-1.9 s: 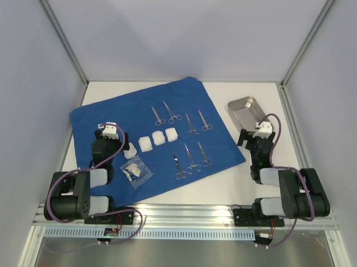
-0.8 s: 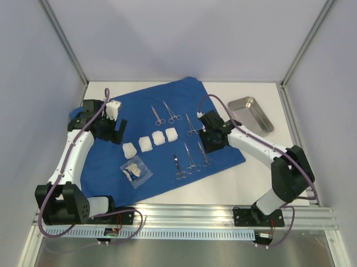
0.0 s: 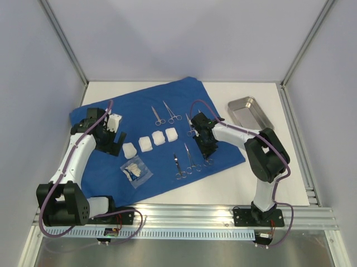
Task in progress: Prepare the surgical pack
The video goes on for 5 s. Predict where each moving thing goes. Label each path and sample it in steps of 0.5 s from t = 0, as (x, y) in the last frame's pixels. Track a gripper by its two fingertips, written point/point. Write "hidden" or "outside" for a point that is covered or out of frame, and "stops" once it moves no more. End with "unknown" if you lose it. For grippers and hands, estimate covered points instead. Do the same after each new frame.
steel surgical scissors: (205, 155) (205, 152) (211, 129) (242, 114) (247, 123) stops
robot's left gripper: (100, 149)/(118, 154) (100, 148)/(118, 154) (100, 148)/(118, 154) (100, 146)/(118, 152) (100, 146)/(118, 152) (100, 147)/(118, 152) (94, 145)/(113, 151) (86, 154)/(105, 161) (86, 158)/(106, 164) stops
robot's right gripper: (205, 157)/(206, 156) (205, 155)/(206, 155) (212, 133)/(213, 132) (244, 117)/(245, 117) (247, 126)/(248, 126) (245, 126)/(252, 124) (231, 109)/(240, 107) (189, 155)/(196, 151) (188, 161)/(194, 158) (189, 160)/(190, 160) (189, 159)/(190, 158)

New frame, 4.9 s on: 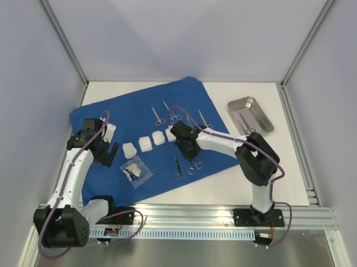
long steel forceps: (190, 160) (187, 161) (187, 161) (187, 161) (189, 158) (223, 126) (240, 115) (243, 121) (245, 125) stops
robot's left gripper: (87, 157)/(107, 164) (88, 157)/(107, 164) (88, 157)/(107, 163) (88, 157)/(108, 164) (89, 157)/(108, 164) (89, 156)/(108, 163) (95, 148)/(114, 155) (107, 145)/(123, 152) (106, 145)/(123, 152) (101, 148)/(118, 155) (94, 160)/(112, 167)
robot's right gripper: (189, 159)/(190, 159) (190, 157)/(190, 157) (187, 162)/(188, 161) (186, 163)/(188, 162) (187, 162)/(187, 162) (207, 130)/(207, 130) (246, 117)/(246, 117) (246, 123)/(246, 123) (244, 127)/(249, 126) (227, 116)/(232, 115) (179, 163)/(187, 159)

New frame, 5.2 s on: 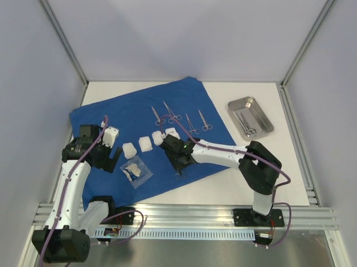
dark polished steel scissors: (179, 168) (179, 168) (178, 167) (194, 152) (222, 126) (247, 110) (251, 119) (252, 124) (252, 124) (252, 125) hidden
robot's left gripper: (94, 160)/(112, 168) (94, 160)/(113, 168) (95, 160)/(114, 167) (95, 160)/(114, 167) (97, 156)/(116, 164) (101, 147)/(119, 155) (103, 145)/(120, 152) (102, 144)/(119, 151) (101, 145)/(118, 152) (93, 154)/(112, 163) (93, 158)/(112, 166)
robot's right gripper: (178, 168)/(185, 165) (177, 170)/(181, 168) (177, 169)/(178, 169) (176, 166)/(177, 166) (197, 133)/(197, 133) (248, 113)/(248, 113) (253, 122)/(253, 122) (253, 125)/(254, 125) (252, 123)/(258, 121) (225, 114)/(233, 112) (206, 122)/(211, 120)

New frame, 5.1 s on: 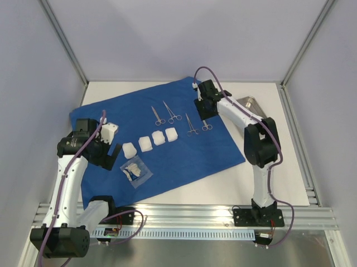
small steel scissors: (205, 122) (205, 122) (205, 122) (205, 122) (205, 123) (222, 122) (246, 117) (252, 119) (250, 120) (249, 122) hidden
robot's left gripper: (94, 158)/(112, 166) (95, 150)/(114, 157) (96, 146)/(114, 153) (96, 146)/(114, 153) (95, 145)/(114, 152) (95, 143)/(113, 151) (98, 139)/(116, 147) (100, 135)/(117, 143) (99, 135)/(116, 143) (97, 136)/(115, 144) (100, 140)/(117, 148)
robot's right gripper: (203, 119)/(208, 117) (201, 120)/(206, 118) (203, 121)/(207, 120) (203, 122)/(206, 121) (204, 122)/(205, 122) (205, 122)/(206, 122) (244, 108)/(244, 108) (249, 119)/(250, 119) (247, 121)/(250, 120) (245, 108)/(253, 107) (205, 121)/(208, 120)

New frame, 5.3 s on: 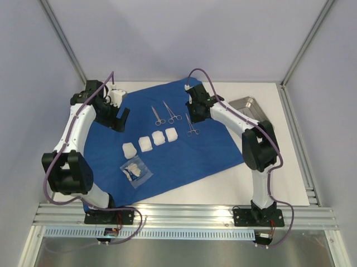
small steel forceps: (191, 126) (191, 126) (193, 126) (194, 126) (194, 126) (194, 126) (202, 110) (252, 116) (256, 120) stops
robot's left gripper: (108, 124)/(124, 131) (114, 123)/(129, 127) (116, 123)/(131, 127) (116, 123)/(131, 127) (115, 123)/(130, 127) (114, 123)/(129, 127) (113, 115)/(128, 119) (112, 114)/(128, 119) (110, 115)/(126, 120) (109, 116)/(125, 121) (116, 110)/(129, 114)
robot's right gripper: (193, 122)/(194, 122) (189, 124)/(190, 124) (190, 128)/(191, 127) (193, 127)/(194, 126) (194, 129)/(194, 129) (194, 129)/(194, 129) (203, 112)/(203, 112) (253, 114)/(253, 114) (255, 123)/(255, 123) (254, 122)/(259, 121) (233, 100)/(241, 99)

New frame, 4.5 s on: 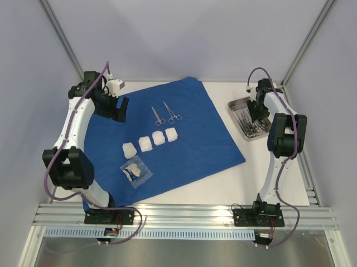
steel needle holder: (172, 113) (172, 113) (172, 113) (172, 113) (172, 113) (171, 114) (178, 109) (190, 100) (210, 101) (240, 113) (256, 120)
robot's left gripper: (109, 116)/(125, 121) (116, 110)/(130, 114) (129, 114)/(140, 116) (122, 120)/(134, 122) (121, 120)/(134, 121) (121, 120)/(134, 121) (121, 120)/(134, 121) (120, 119)/(133, 121) (119, 118)/(132, 120) stops
robot's right gripper: (254, 122)/(259, 121) (233, 100)/(241, 99) (178, 101)/(181, 100) (164, 117)/(168, 116) (168, 113)/(171, 112) (171, 116)/(174, 115) (172, 116)/(172, 116) (174, 99)/(174, 99) (235, 104)/(235, 104) (252, 121)/(252, 121) (252, 121)/(253, 121)

